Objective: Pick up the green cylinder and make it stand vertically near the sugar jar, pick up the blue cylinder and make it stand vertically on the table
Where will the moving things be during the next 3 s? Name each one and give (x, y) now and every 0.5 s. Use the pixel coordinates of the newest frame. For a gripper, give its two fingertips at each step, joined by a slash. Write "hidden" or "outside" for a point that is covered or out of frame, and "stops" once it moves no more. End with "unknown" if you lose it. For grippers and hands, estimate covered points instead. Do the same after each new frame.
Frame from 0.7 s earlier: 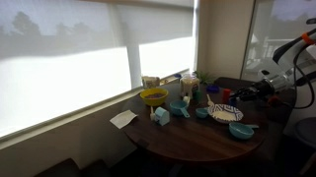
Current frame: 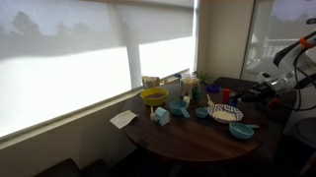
gripper: (230, 101)/(233, 103) (230, 99)/(236, 103) (231, 91)/(240, 96) (230, 80)/(239, 84) (227, 73)/(234, 77) (227, 75)/(230, 78) (227, 76)/(229, 79)

